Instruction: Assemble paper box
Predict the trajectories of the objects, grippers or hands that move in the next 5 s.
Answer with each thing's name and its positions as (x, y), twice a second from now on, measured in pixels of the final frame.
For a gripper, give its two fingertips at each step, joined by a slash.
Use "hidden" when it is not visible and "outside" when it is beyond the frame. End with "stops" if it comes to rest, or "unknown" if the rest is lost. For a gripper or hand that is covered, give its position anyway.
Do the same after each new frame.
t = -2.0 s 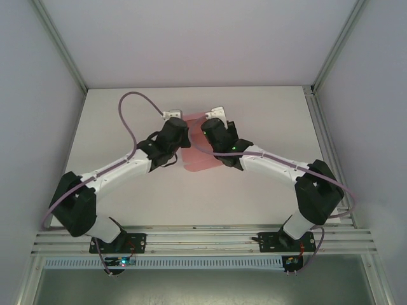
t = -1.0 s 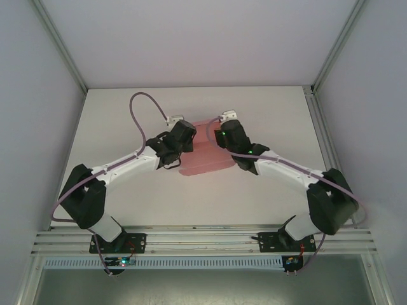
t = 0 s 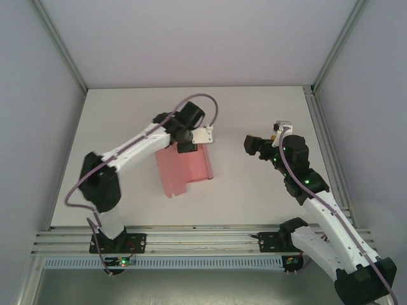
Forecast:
pink paper box: (184, 166) (187, 172) (199, 167) (203, 175) (203, 173) (203, 170) (201, 160) (201, 158) (201, 158) (200, 155) (200, 142)
robot's left gripper: (192, 141)/(192, 141) (199, 158)/(199, 158) (212, 154)/(212, 155) (223, 137)/(220, 160) (168, 102)/(193, 116) (119, 137)/(145, 133) (122, 139)/(147, 135) (150, 143)/(172, 151) (167, 143)/(182, 153) (179, 142)/(182, 144) (177, 131)/(177, 131)
robot's right gripper: (250, 134)/(272, 135) (252, 137)/(274, 139) (255, 138)/(276, 141) (252, 143)/(274, 145) (216, 156)/(232, 148) (214, 160)/(218, 157) (218, 161)/(221, 161) (220, 149)/(239, 145) (222, 145)/(233, 132) (222, 141)/(224, 139) (217, 130)/(217, 130)

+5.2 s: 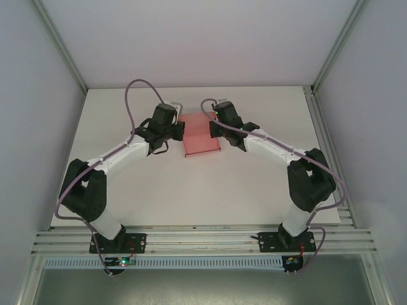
pink paper box: (200, 135) (199, 139) (197, 143) (196, 147) (195, 149) (193, 153) (191, 158) (191, 160) (193, 161) (194, 161) (198, 163)
robot's left gripper: (180, 124)/(181, 124) (181, 121)/(181, 121) (181, 130)/(182, 130) (177, 144)/(184, 144) (158, 144)/(180, 144) (154, 137)/(173, 128) (171, 150)/(183, 143) (173, 155)/(181, 151) (175, 153)/(180, 151) (176, 153)/(181, 151) (178, 151)/(180, 150)
robot's right gripper: (216, 121)/(216, 121) (214, 122)/(214, 122) (213, 131)/(214, 131) (213, 138)/(214, 138) (213, 140)/(213, 139) (212, 144)/(212, 144) (207, 153)/(211, 151) (202, 173)/(220, 162) (211, 163)/(230, 156) (206, 158)/(217, 156) (206, 155)/(217, 155)

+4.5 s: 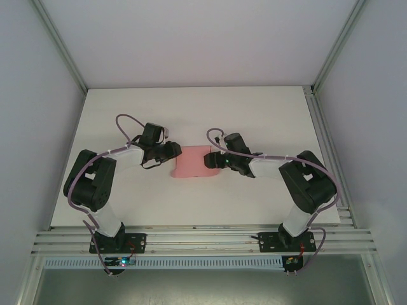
pink paper box: (194, 161) (198, 163) (201, 164) (201, 163) (212, 149) (214, 146) (214, 146) (210, 149) (205, 158) (203, 164) (204, 165)
robot's left gripper: (176, 153)/(181, 151) (178, 151)/(180, 150) (183, 156)/(184, 156) (182, 156)/(184, 154) (192, 135)/(208, 152) (195, 140)/(206, 162) (202, 143)/(206, 154) (202, 147)/(205, 156) (195, 160)/(197, 168) stops
robot's right gripper: (206, 158)/(217, 156) (206, 155)/(218, 155) (209, 155)/(221, 157) (205, 153)/(210, 156) (219, 141)/(222, 146) (221, 137)/(223, 145) (219, 137)/(221, 146) (230, 125)/(235, 144) (241, 119)/(256, 119) (220, 152)/(229, 144) (222, 152)/(228, 147)

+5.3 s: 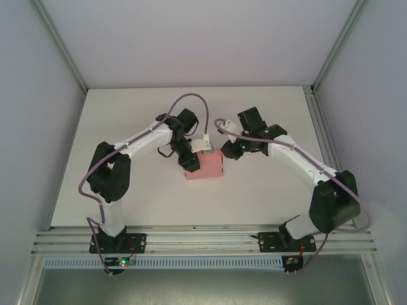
robot's left gripper: (197, 161)/(198, 169) (196, 161)/(198, 168) (195, 160)/(198, 167) (195, 160)/(198, 168) (196, 160)/(199, 168) (197, 160)/(200, 169) (197, 150)/(204, 166) (178, 153)/(191, 165) (183, 162)/(188, 165) (190, 162)/(190, 162) (191, 161)/(192, 161)
robot's right gripper: (223, 149)/(225, 146) (220, 148)/(220, 148) (216, 146)/(216, 146) (219, 151)/(219, 151) (220, 151)/(220, 151) (222, 154)/(222, 154) (224, 155)/(224, 155) (225, 155)/(226, 155) stops

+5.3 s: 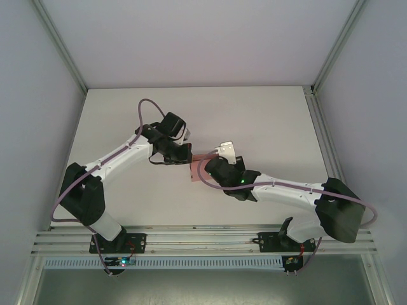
pink paper box: (209, 166) (209, 166) (210, 166) (208, 169) (206, 171) (206, 172) (206, 170) (205, 169) (206, 173) (208, 176) (209, 178)
robot's left gripper: (191, 161)/(191, 161) (192, 160)/(192, 160) (193, 160)/(193, 160) (187, 161)/(187, 161) (188, 167)/(188, 167) (179, 169)/(196, 168) (176, 162)/(192, 150) (183, 165)/(194, 156) (188, 161)/(193, 157) (191, 163)/(196, 161) (192, 166)/(196, 165)
robot's right gripper: (228, 156)/(228, 155) (228, 156)/(228, 156) (229, 156)/(229, 156) (225, 157)/(226, 156) (225, 159)/(225, 159) (226, 160)/(226, 160) (227, 159)/(227, 159) (225, 160)/(225, 160) (213, 163)/(224, 161) (220, 160)/(239, 159) (227, 170)/(238, 171)

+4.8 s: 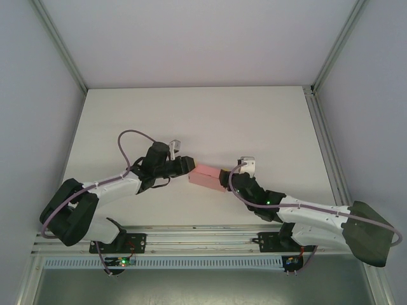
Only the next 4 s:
pink paper box: (209, 177) (210, 178) (212, 176) (213, 175) (212, 171) (212, 167) (209, 159) (205, 151) (204, 153)
robot's left gripper: (191, 165)/(196, 163) (193, 166)/(196, 166) (194, 164)/(197, 164) (190, 163)/(201, 163) (156, 137)/(178, 133) (130, 165)/(151, 157) (122, 161)/(144, 153) (120, 166)/(142, 157) (122, 157)/(144, 148)
robot's right gripper: (225, 168)/(239, 169) (227, 169)/(235, 170) (228, 167)/(232, 167) (231, 166)/(243, 166) (204, 172)/(217, 152) (209, 180)/(212, 163) (206, 154)/(206, 145) (203, 164)/(201, 147) (215, 147)/(231, 128)

